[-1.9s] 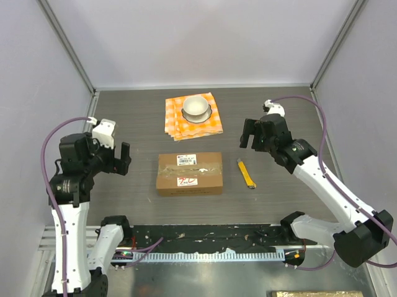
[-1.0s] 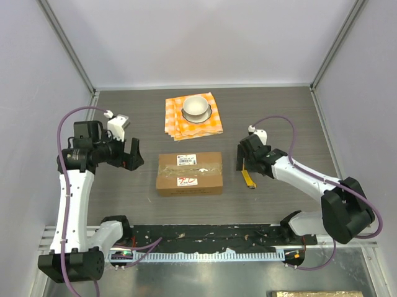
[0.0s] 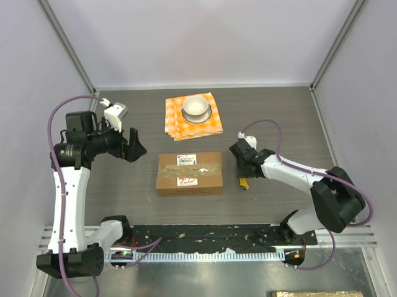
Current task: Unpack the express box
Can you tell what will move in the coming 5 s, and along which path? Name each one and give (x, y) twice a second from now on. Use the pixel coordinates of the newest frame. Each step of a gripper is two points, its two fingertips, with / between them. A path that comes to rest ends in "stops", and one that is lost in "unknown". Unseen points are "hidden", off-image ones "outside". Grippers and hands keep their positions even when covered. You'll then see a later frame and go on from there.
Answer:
yellow utility knife: (243, 175) (202, 154) (182, 194) (171, 187) (164, 182) (163, 185) (168, 169) (172, 141) (170, 132) stops
robot's left gripper: (128, 141)/(147, 150) (137, 136)/(150, 162) (147, 151)/(151, 180) (151, 159)/(151, 184) (154, 172)/(153, 180) (155, 176)/(155, 177) (159, 173)/(159, 174) (167, 148)/(168, 149) stops
robot's right gripper: (242, 174)/(244, 174) (196, 159)/(199, 158) (180, 194)/(182, 192) (168, 188)/(170, 187) (162, 184)/(164, 182) (159, 188)/(162, 186) (161, 170)/(171, 154) (196, 162)/(206, 136) (178, 156)/(185, 137) (173, 144)/(177, 126) (164, 142)/(168, 127)

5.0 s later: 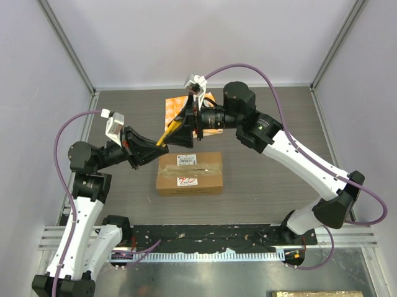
robot's left gripper: (167, 147)/(168, 148) (168, 147)/(169, 152) (151, 156)/(163, 174) (151, 172)/(159, 192) (146, 168)/(157, 185) (141, 160)/(157, 174) (150, 151)/(164, 167) (149, 158)/(162, 166) (154, 157)/(162, 161) (155, 161)/(163, 166) (160, 162)/(163, 163)
robot's right gripper: (164, 141)/(167, 127) (162, 138)/(163, 136) (202, 126)/(204, 124) (212, 136)/(215, 134) (210, 144)/(213, 142) (206, 165)/(209, 162) (207, 143)/(210, 142) (183, 146)/(186, 144) (174, 151)/(176, 149) stops

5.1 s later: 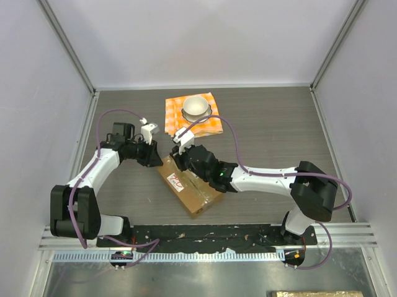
yellow utility knife: hidden hidden hidden hidden hidden hidden hidden hidden (179, 163) (182, 164) (189, 168)
robot's left gripper: (160, 162)/(163, 163) (161, 162)/(163, 163) (161, 162)/(162, 163) (161, 162)/(163, 163) (161, 161)/(163, 162) (161, 161)/(163, 162) (161, 161)/(163, 162) (162, 161)/(165, 163) (166, 159)/(170, 161) (168, 158)/(171, 159) (170, 157)/(173, 158)
robot's right gripper: (172, 153)/(175, 151) (173, 150)/(176, 148) (173, 151)/(175, 149) (174, 152)/(176, 150) (175, 156)/(178, 153) (175, 154)/(178, 152) (176, 156)/(178, 153) (175, 156)/(177, 154) (173, 156)/(176, 154) (174, 155)/(177, 153) (185, 164)/(188, 162)

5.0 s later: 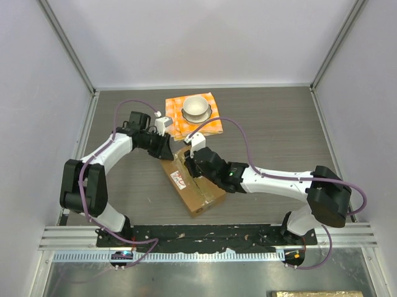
taped cardboard box: (193, 180) (193, 180) (193, 180) (190, 179) (186, 173) (184, 162) (185, 175) stops
yellow utility knife: (190, 168) (191, 171) (197, 179) (204, 194) (217, 215) (222, 211) (214, 171) (219, 171) (230, 165) (219, 163) (212, 162)
robot's left gripper: (170, 157)/(173, 158) (169, 157)/(172, 158) (169, 156)/(172, 158) (168, 156)/(172, 157) (164, 151)/(167, 152) (157, 143)/(160, 145) (152, 157)/(162, 163) (163, 147)/(170, 170) (192, 158)/(188, 182) (200, 161)/(194, 184) (205, 165)/(199, 187)
robot's right gripper: (186, 164)/(188, 163) (189, 169)/(192, 167) (196, 181)/(199, 179) (202, 192)/(205, 190) (212, 212)/(215, 210) (215, 208)/(218, 206) (209, 170)/(212, 168) (216, 168)/(219, 166) (229, 163)/(232, 162) (217, 159)/(220, 159) (209, 159)/(212, 158)

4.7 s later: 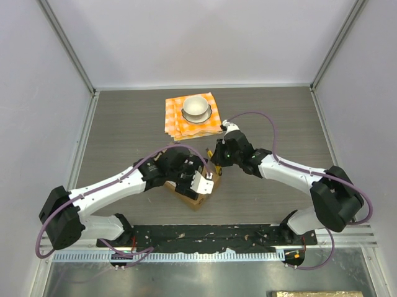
taped cardboard box: (185, 176) (184, 176) (183, 175) (181, 174) (176, 183) (167, 181) (163, 181) (177, 187) (213, 190) (228, 184) (228, 184)
yellow utility knife: (214, 162) (211, 163) (209, 163) (207, 164) (198, 165) (205, 163) (217, 165) (225, 155) (231, 152) (247, 150) (265, 150)
robot's left gripper: (202, 165)/(195, 187) (206, 167)/(201, 187) (203, 170)/(200, 185) (201, 171)/(200, 183) (199, 175)/(198, 182) (192, 173)/(192, 178) (184, 160)/(186, 181) (186, 154)/(191, 178) (187, 163)/(189, 186) (191, 150)/(197, 175) (202, 146)/(212, 166)
robot's right gripper: (212, 160)/(215, 159) (208, 159)/(210, 159) (205, 162)/(208, 162) (200, 163)/(202, 163) (189, 164)/(192, 163) (193, 163)/(195, 163) (209, 165)/(212, 164) (220, 155)/(223, 154) (223, 149)/(226, 148) (241, 149)/(244, 147) (258, 148)/(262, 148)

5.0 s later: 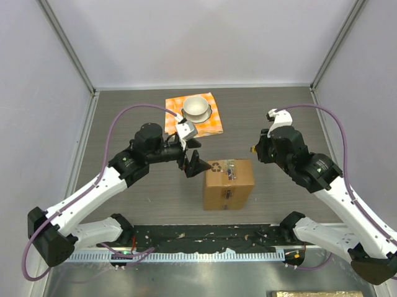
taped cardboard box: (228, 184) (228, 184) (229, 184) (214, 178) (180, 164) (164, 157) (164, 156) (162, 154) (172, 158) (175, 157) (172, 153)
yellow utility knife: (265, 149) (262, 175) (257, 200) (242, 193) (216, 167) (212, 154) (224, 149) (230, 148) (226, 161) (219, 172) (214, 168)
robot's left gripper: (201, 146)/(211, 166) (210, 156)/(216, 176) (211, 157)/(216, 176) (209, 154)/(215, 171) (189, 144)/(197, 158) (169, 137)/(180, 150) (157, 133)/(170, 143) (154, 133)/(168, 141) (174, 139)/(180, 143) (165, 136)/(177, 145) (152, 132)/(171, 142)
robot's right gripper: (257, 147)/(261, 147) (255, 178)/(258, 178) (253, 203)/(256, 203) (240, 194)/(243, 194) (204, 172)/(207, 171) (210, 152)/(213, 152) (216, 154)/(219, 154) (225, 146)/(228, 145) (228, 144)/(232, 144) (217, 180)/(219, 181) (208, 171)/(210, 172)

